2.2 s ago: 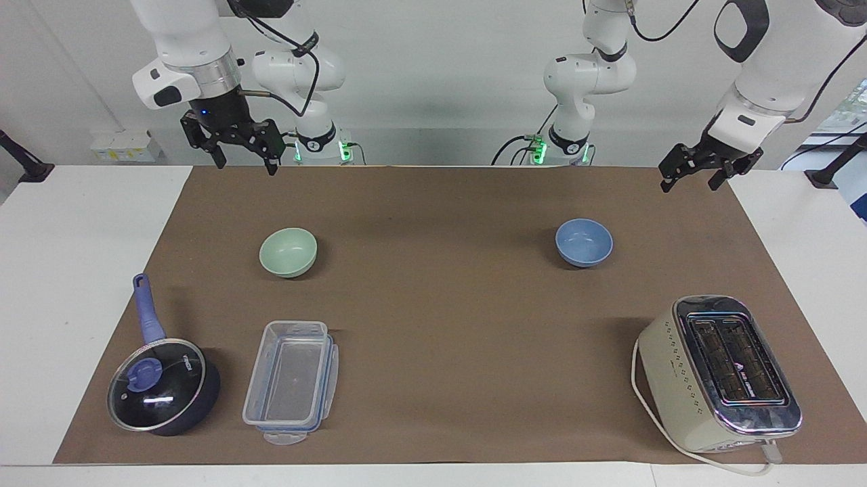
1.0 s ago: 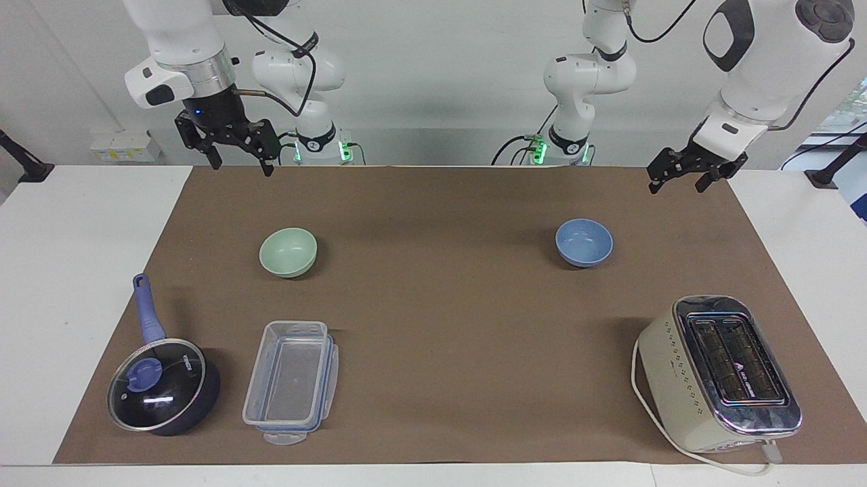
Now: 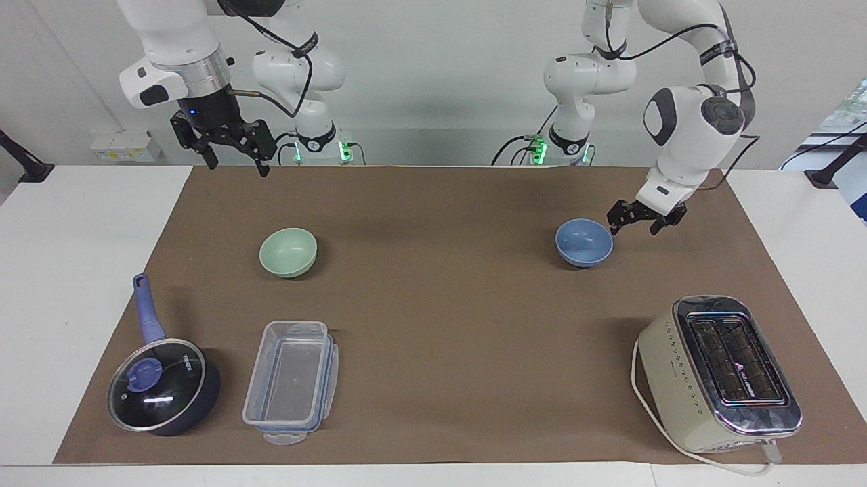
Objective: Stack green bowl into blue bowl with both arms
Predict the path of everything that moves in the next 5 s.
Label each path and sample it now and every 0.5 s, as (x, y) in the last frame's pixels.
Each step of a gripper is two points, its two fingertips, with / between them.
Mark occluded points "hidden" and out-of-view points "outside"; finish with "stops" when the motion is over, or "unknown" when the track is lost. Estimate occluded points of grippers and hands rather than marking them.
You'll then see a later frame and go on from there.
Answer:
blue bowl: (584, 243) (584, 243) (581, 243) (580, 237) (572, 224) (530, 213) (496, 205) (479, 212) (457, 224) stops
robot's left gripper: (616, 232)/(652, 231) (587, 241)/(621, 242) (594, 245)/(603, 245) (603, 241)/(605, 241) (610, 227)/(612, 228) (548, 216)/(550, 216) (518, 211)/(520, 211) (496, 223)/(498, 224) (471, 229)/(480, 231) (480, 229)/(514, 233) (544, 231)/(580, 231)
robot's right gripper: (216, 166)/(264, 173) (216, 166)/(264, 173) (215, 166)/(263, 173) (205, 166)/(253, 174) (203, 168)/(251, 176) (204, 169)/(251, 177) (202, 169)/(249, 177) (202, 169)/(249, 177) (202, 169)/(249, 177) (202, 169)/(249, 177) (186, 178)/(234, 184)

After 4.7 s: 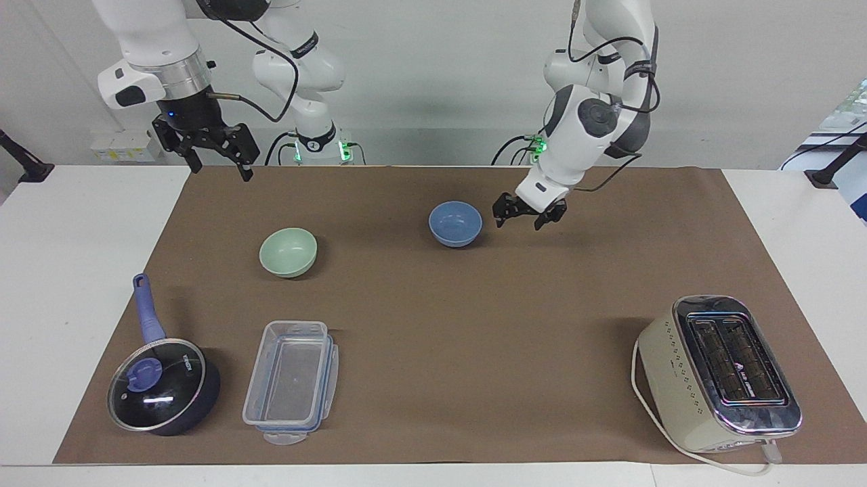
green bowl: (289, 253) (289, 253) (289, 253) (289, 253) (289, 253) (291, 253) (294, 254) (300, 237) (346, 222) (418, 207) (437, 202)
robot's left gripper: (498, 226)/(533, 228) (575, 234)/(611, 234) (639, 220)/(682, 220) (666, 180)/(713, 180) stops
robot's right gripper: (200, 170)/(248, 177) (172, 187)/(219, 192) (189, 222)/(232, 225) (233, 256)/(271, 257) (248, 263)/(282, 263) (261, 261)/(280, 261) (273, 259)/(275, 258) (269, 243)/(272, 243) (320, 229)/(323, 228) (389, 211)/(391, 211) (427, 207)/(430, 207)

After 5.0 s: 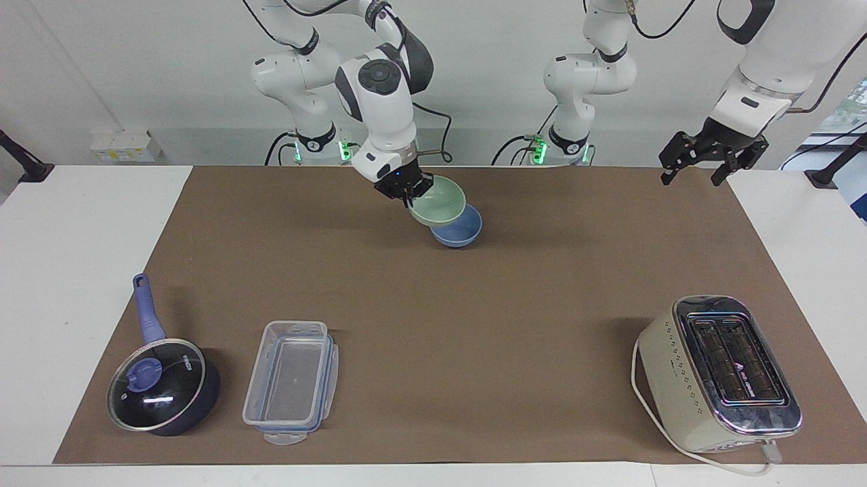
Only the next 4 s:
green bowl: (436, 202) (458, 211) (457, 213) stops
robot's right gripper: (427, 206)/(429, 206) (432, 215)/(434, 215) (431, 217)/(435, 217) (418, 214)/(448, 212) (355, 208)/(393, 205) (264, 182)/(308, 184) (207, 167)/(256, 173) stops

